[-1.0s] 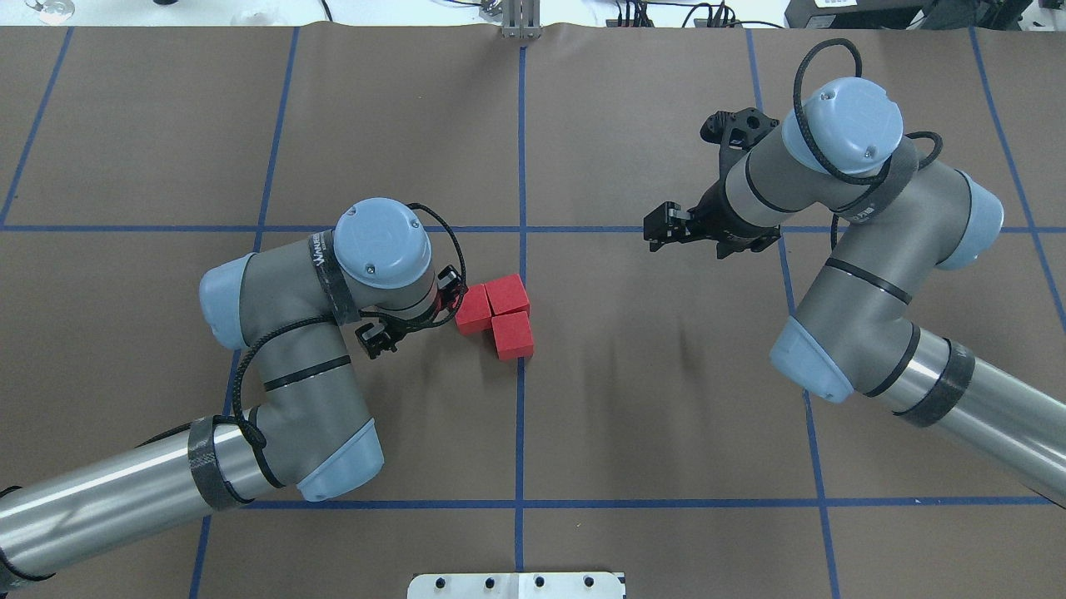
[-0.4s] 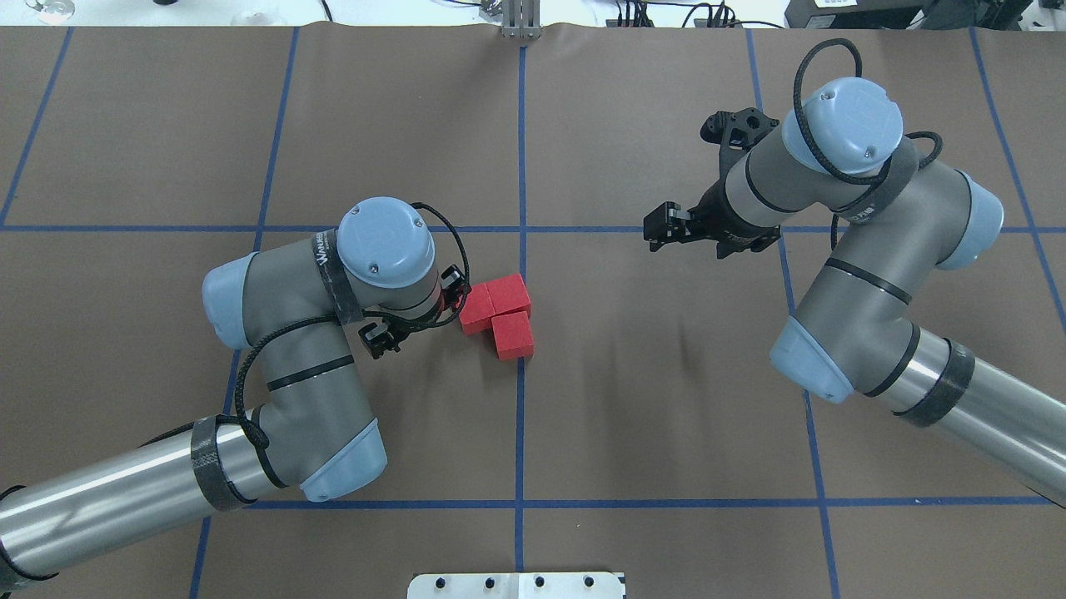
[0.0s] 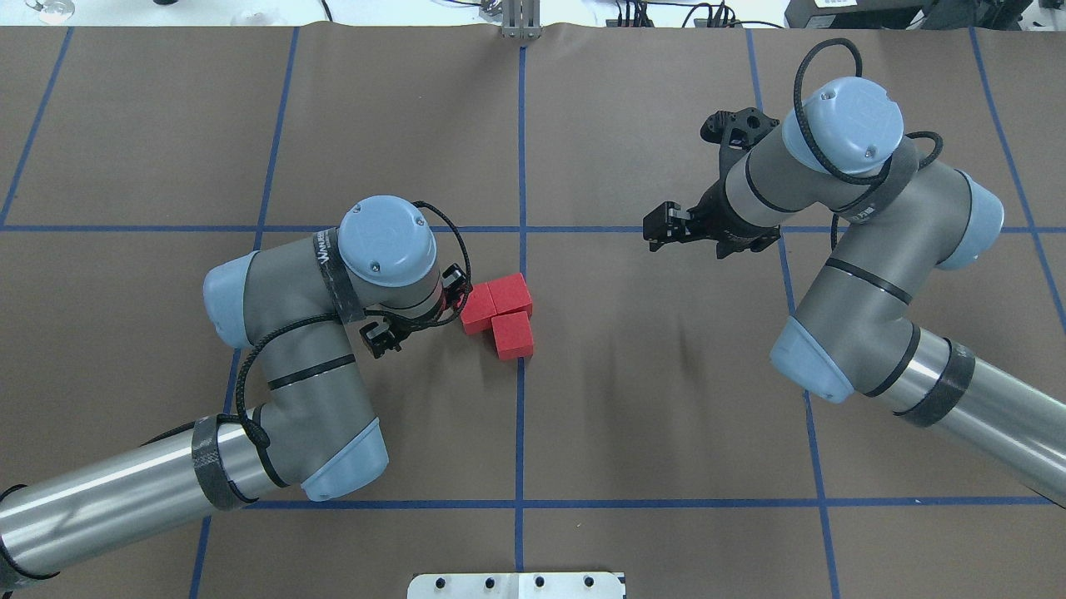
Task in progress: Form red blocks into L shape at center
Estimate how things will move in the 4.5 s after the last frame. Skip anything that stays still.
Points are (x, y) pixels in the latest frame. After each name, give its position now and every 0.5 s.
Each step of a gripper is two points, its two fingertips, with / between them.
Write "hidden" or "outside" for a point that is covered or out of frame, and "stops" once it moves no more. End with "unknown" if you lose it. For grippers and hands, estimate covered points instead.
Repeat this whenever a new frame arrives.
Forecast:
robot's left gripper: (399, 343)/(451, 307) (389, 342)/(442, 306) (317, 345)/(378, 313) (167, 291)/(239, 281) outside/(28, 229) outside outside outside stops
robot's right gripper: (655, 246)/(716, 252) (655, 245)/(716, 251) (675, 226)/(736, 235) (765, 180)/(827, 187) (915, 149)/(976, 150) (1057, 147)/outside outside outside stops

